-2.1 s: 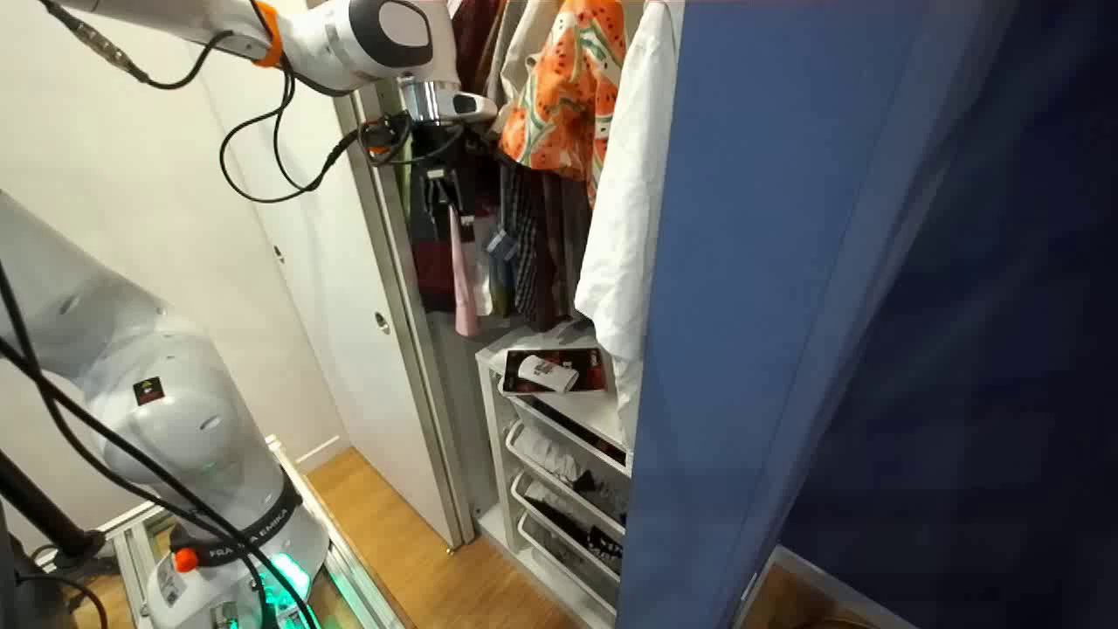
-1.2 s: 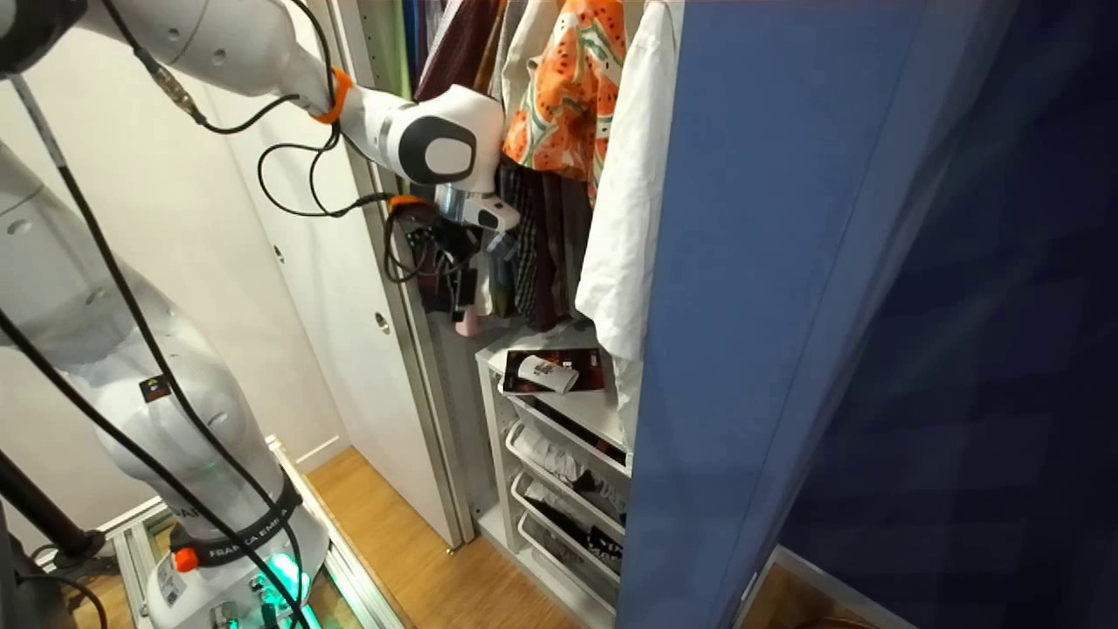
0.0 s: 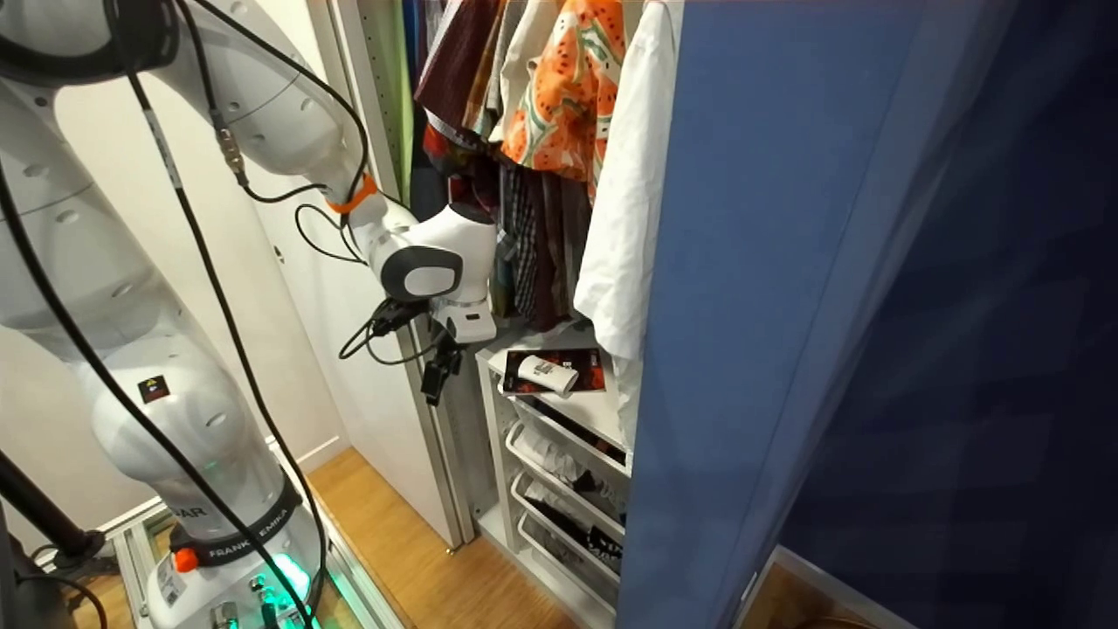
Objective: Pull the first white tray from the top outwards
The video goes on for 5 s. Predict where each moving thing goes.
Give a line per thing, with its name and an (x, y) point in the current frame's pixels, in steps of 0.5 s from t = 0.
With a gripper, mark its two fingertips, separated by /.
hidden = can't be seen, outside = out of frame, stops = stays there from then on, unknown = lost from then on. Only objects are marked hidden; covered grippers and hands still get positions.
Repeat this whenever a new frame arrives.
gripper: (435, 403)/(454, 375) (439, 426)/(468, 401) (451, 481)/(489, 460) (461, 500)/(501, 479) (482, 484)/(514, 456) (494, 487)/(521, 452) (510, 494)/(531, 454) (534, 482)/(552, 441) (545, 465)/(558, 423) (549, 467)/(561, 426) (554, 463)/(564, 428)

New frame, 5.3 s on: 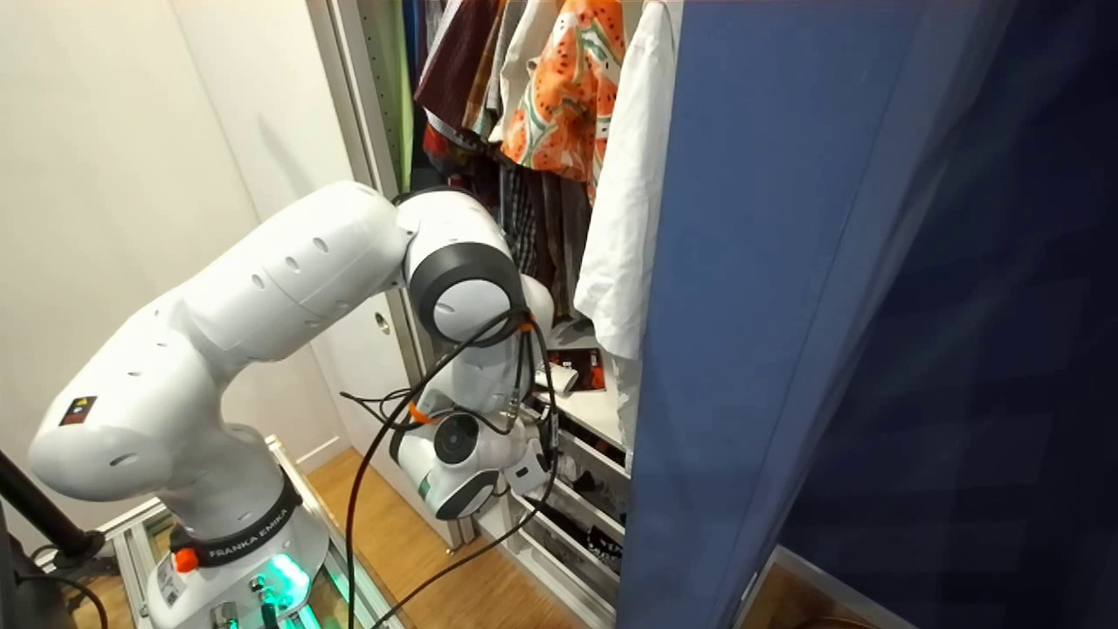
white basket tray with dark and orange clothes: (578, 433) (578, 433) (577, 438) (572, 454) (571, 459) stops
gripper: (558, 450)/(563, 428) (559, 434)/(561, 428) (554, 436)/(557, 430) (538, 448)/(542, 438) (492, 478)/(511, 449) (510, 481)/(536, 445) (516, 472)/(541, 435) (507, 484)/(536, 449) (517, 493)/(548, 461) (488, 482)/(518, 448) (508, 494)/(541, 462)

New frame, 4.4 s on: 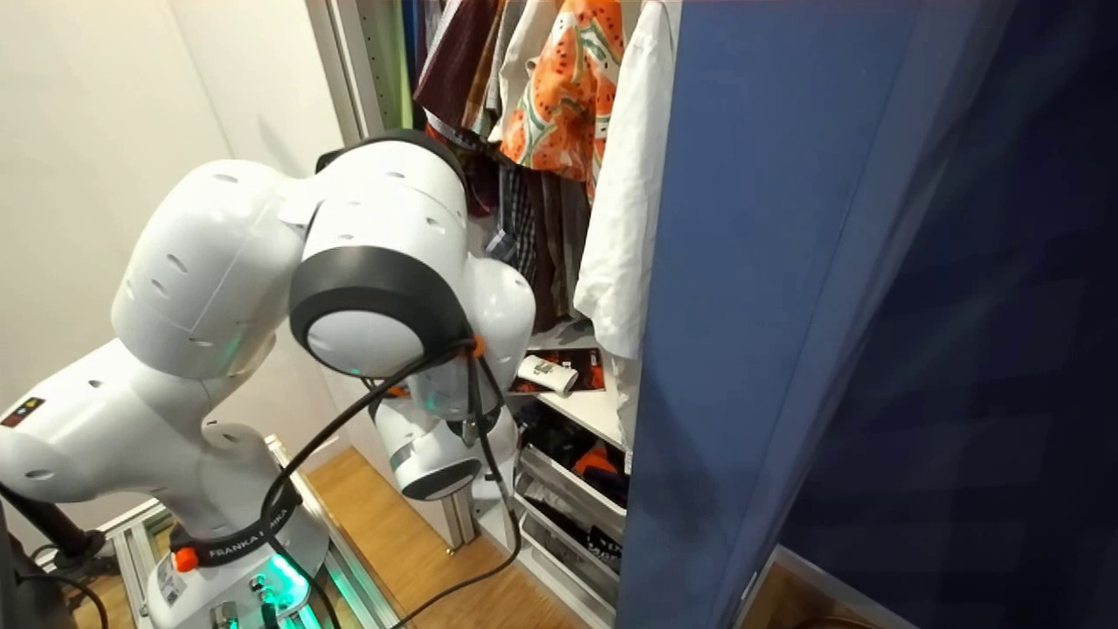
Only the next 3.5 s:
white basket tray with dark and orange clothes: (570, 463) (570, 463) (570, 463) (570, 463) (570, 464) (568, 469) (560, 486) (557, 487)
gripper: (495, 480)/(524, 446) (508, 493)/(541, 461) (511, 494)/(543, 461) (532, 487)/(560, 450) (543, 477)/(566, 439) (493, 491)/(519, 458) (445, 507)/(478, 480) (467, 493)/(503, 467)

